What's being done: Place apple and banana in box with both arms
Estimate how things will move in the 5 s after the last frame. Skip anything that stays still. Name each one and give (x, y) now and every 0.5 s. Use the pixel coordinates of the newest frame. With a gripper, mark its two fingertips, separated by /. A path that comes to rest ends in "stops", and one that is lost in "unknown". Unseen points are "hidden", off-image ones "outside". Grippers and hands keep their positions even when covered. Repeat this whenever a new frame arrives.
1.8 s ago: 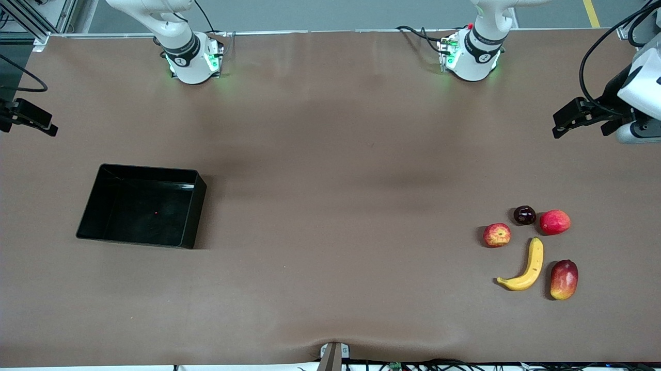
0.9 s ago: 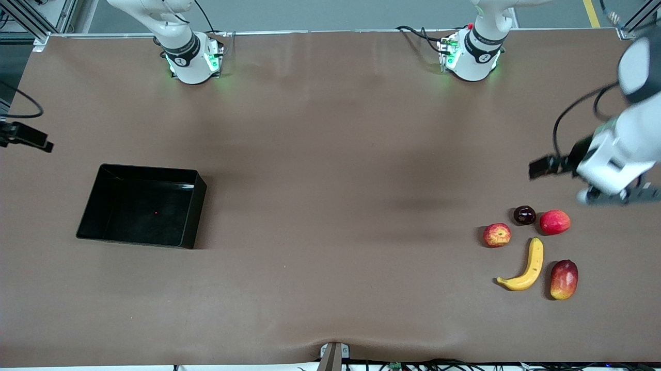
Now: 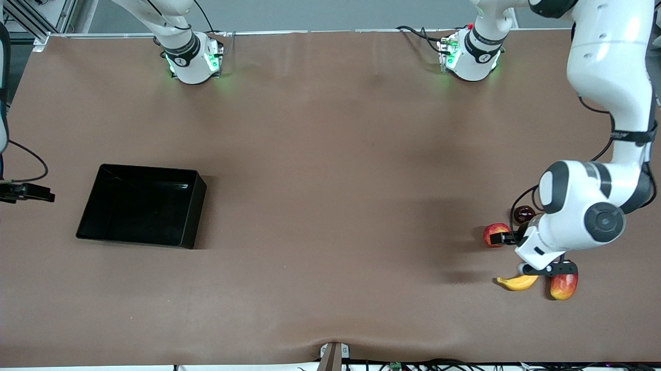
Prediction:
black box: (142, 206) (142, 206) (142, 204) (143, 201) (145, 199) (200, 205) (256, 206) (307, 206) (338, 207) (346, 208) (346, 208)
red-yellow apple: (497, 235) (497, 235) (504, 235) (512, 235) (520, 235) (527, 223) (524, 210) (480, 185) (426, 171) hidden hidden
robot's left gripper: (495, 241)/(525, 240) (485, 239)/(513, 238) (485, 238)/(505, 237) (492, 240)/(513, 239) (510, 238)/(534, 237) (520, 227)/(545, 227) (515, 211)/(541, 211) (474, 184)/(501, 183) (421, 163)/(447, 160) (364, 181)/(386, 177) (358, 198)/(378, 195)
robot's right gripper: (15, 199)/(50, 198) (50, 206)/(79, 204) (76, 202)/(95, 201) (96, 199)/(97, 199) (95, 197)/(96, 197) (148, 201)/(149, 201) (202, 199)/(204, 199) (254, 201)/(256, 201) (291, 200)/(293, 200) (294, 202)/(309, 203) (264, 205)/(293, 207)

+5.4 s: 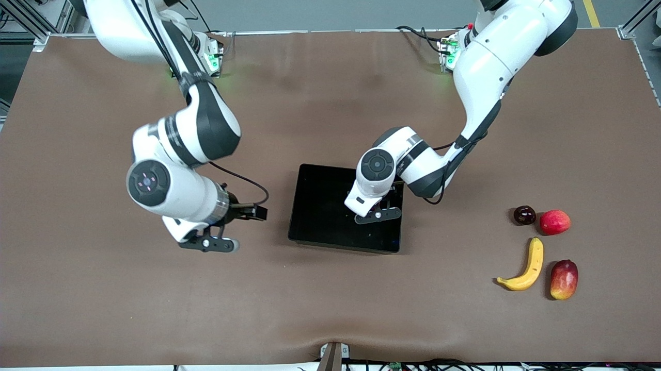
yellow banana: (526, 268) (526, 268) (526, 268) (526, 268) (526, 268) (525, 268) (525, 268) (526, 268) (525, 268) (513, 266) (493, 261)
robot's left gripper: (359, 200)/(378, 197) (360, 208)/(388, 203) (429, 228)/(463, 227) (490, 242)/(523, 245) (505, 249)/(537, 260) (521, 253)/(547, 262) (521, 255)/(541, 260) (521, 256)/(540, 261) (523, 258)/(544, 262) (527, 258)/(538, 261) (517, 256)/(528, 259)
robot's right gripper: (228, 214)/(260, 217) (162, 199)/(197, 206) (111, 183)/(146, 190) (44, 174)/(79, 179) outside/(39, 140) (13, 131)/(54, 133) outside/(43, 135) stops

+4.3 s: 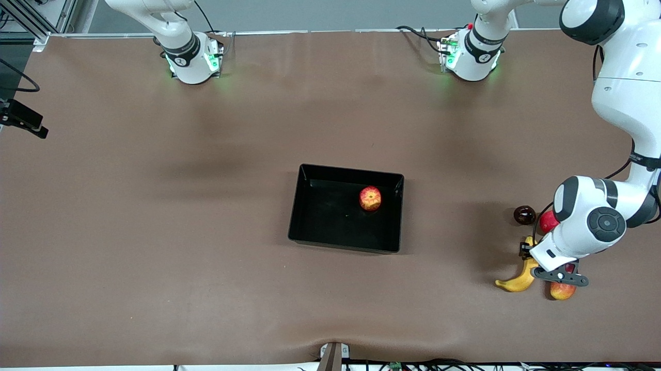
yellow banana: (523, 268) (503, 263) (483, 258) (451, 249) (403, 233) (355, 217) (328, 209) (324, 208) stops
robot's left gripper: (523, 258)/(543, 261) (526, 258)/(537, 260) (503, 252)/(514, 255) (447, 229)/(459, 231) (355, 183)/(367, 182) (322, 188)/(333, 186) (327, 194)/(337, 192) (320, 194)/(333, 191) (321, 208)/(351, 201) (393, 201)/(432, 192) (462, 178)/(504, 164)

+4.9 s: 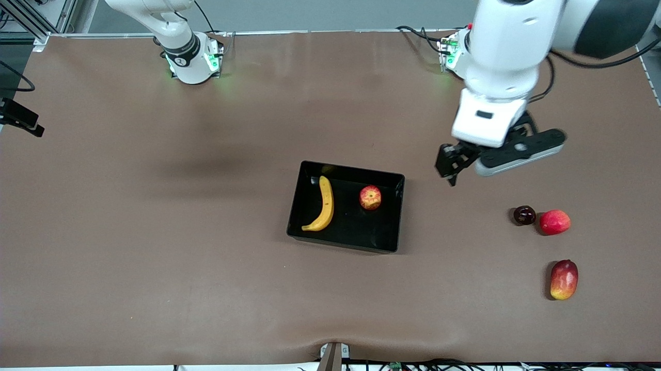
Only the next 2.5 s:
robot's left gripper: (451, 184)/(493, 170) (514, 165)/(561, 154) (545, 140)/(591, 139) (544, 117)/(589, 116) (539, 115)/(585, 115) (547, 115)/(593, 114)

